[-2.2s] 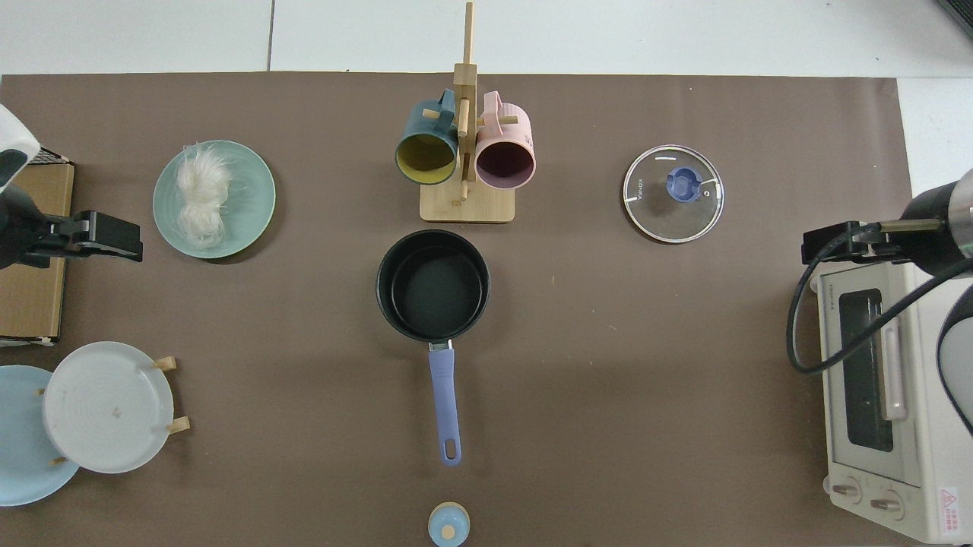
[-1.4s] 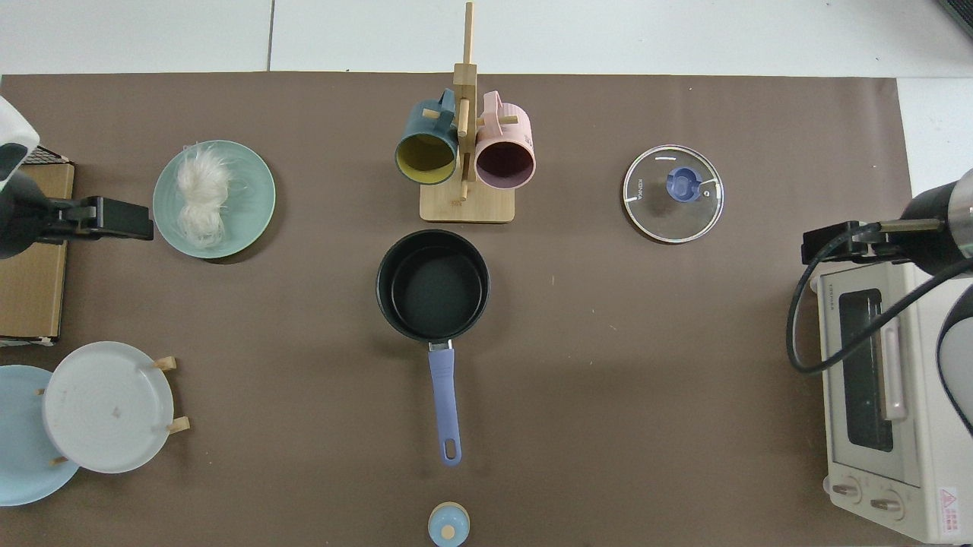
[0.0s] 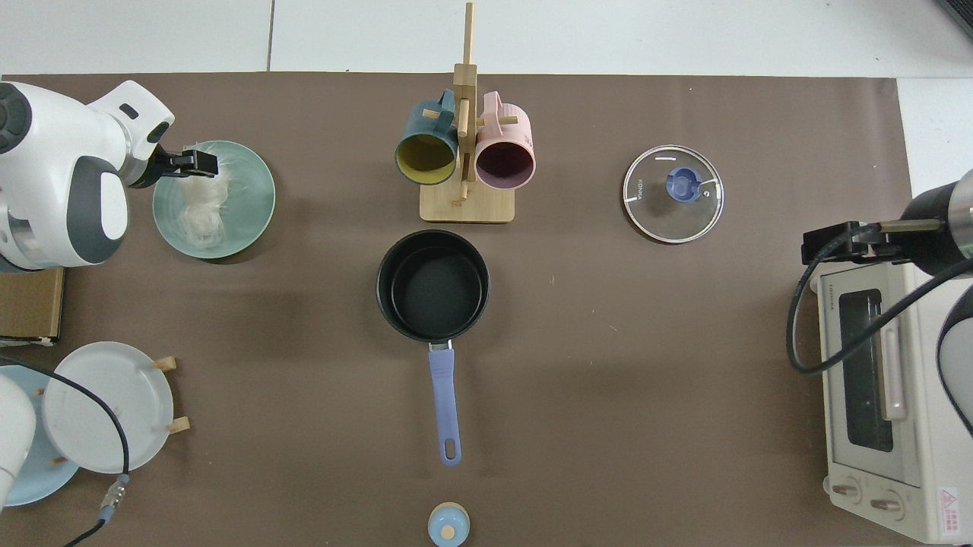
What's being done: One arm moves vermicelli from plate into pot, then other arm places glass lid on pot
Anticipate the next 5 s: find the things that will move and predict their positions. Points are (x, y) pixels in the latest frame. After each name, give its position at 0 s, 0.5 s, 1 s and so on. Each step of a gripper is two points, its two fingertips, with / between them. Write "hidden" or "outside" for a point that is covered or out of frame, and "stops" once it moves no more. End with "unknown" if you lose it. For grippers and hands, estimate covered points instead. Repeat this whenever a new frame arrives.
white vermicelli bundle: (202, 196) (202, 196) (198, 177) (265, 187) (373, 251) (421, 288) (436, 295) stops
robot's left gripper: (210, 171)/(153, 174) (236, 184)/(183, 188) (221, 175)/(193, 178) (259, 154)/(231, 159) (423, 235)/(395, 239) (442, 279)/(417, 281) (453, 286)/(430, 289) (457, 253)/(400, 261) (337, 212)/(267, 221) (193, 235)/(114, 245) (141, 245)/(63, 249)
robot's right gripper: (896, 255)/(812, 255) (896, 255)/(812, 255) (925, 260)/(842, 255) (882, 230)/(803, 228) (755, 152)/(694, 155) (721, 155)/(667, 158) (713, 166)/(662, 166) (708, 169)/(657, 169) (711, 171)/(660, 171) (702, 178)/(669, 178) (704, 174)/(670, 173)

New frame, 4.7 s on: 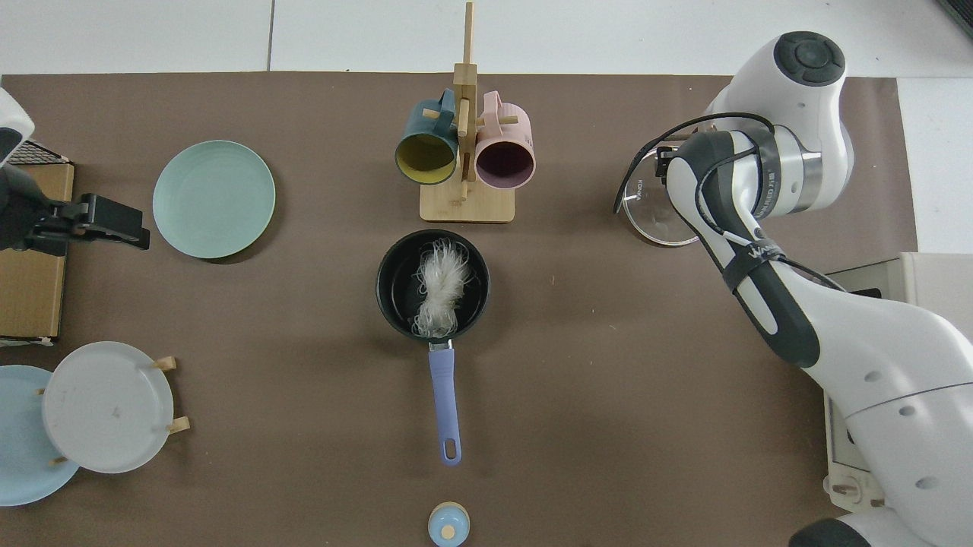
glass lid with blue knob: (672, 198) (656, 206) (610, 240) (524, 258) hidden hidden hidden hidden hidden hidden hidden
robot's left gripper: (144, 241)/(65, 247) (139, 259)/(62, 263) (107, 245)/(27, 250) (131, 245)/(51, 245) stops
robot's right gripper: (703, 177)/(670, 177) (692, 184)/(655, 183) (645, 224)/(604, 220) (557, 243)/(516, 238) (479, 253)/(441, 249) (462, 266)/(424, 262) (452, 270)/(419, 266) (442, 269)/(426, 267) (428, 269)/(427, 269) (427, 270)/(427, 270) (400, 302)/(399, 302)

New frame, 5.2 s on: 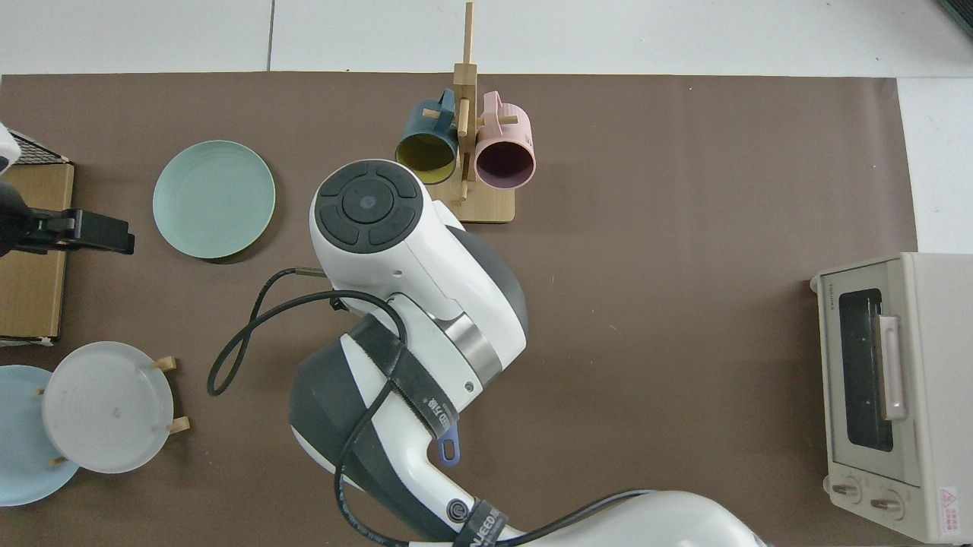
glass lid with blue knob: hidden hidden hidden (429, 305) (430, 299) (433, 284) stops
robot's right gripper: (396, 314)/(396, 314) (409, 329)/(408, 329) (422, 333)/(422, 333) (428, 322)/(428, 322) (429, 313)/(428, 313) (431, 303)/(431, 303) (438, 304)/(413, 301) (472, 303)/(401, 294) (636, 246)/(557, 229) (787, 211)/(714, 199) (754, 244)/(690, 235)

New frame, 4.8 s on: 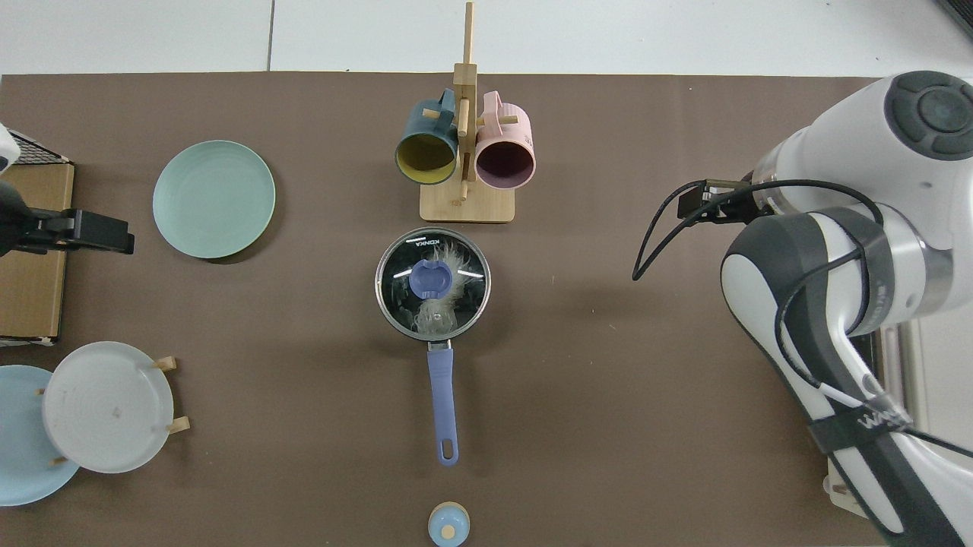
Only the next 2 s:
robot's right gripper: (760, 229)/(695, 219) (765, 278)/(700, 269) (813, 293)/(745, 283) (826, 269)/(755, 261) (836, 267)/(766, 259)

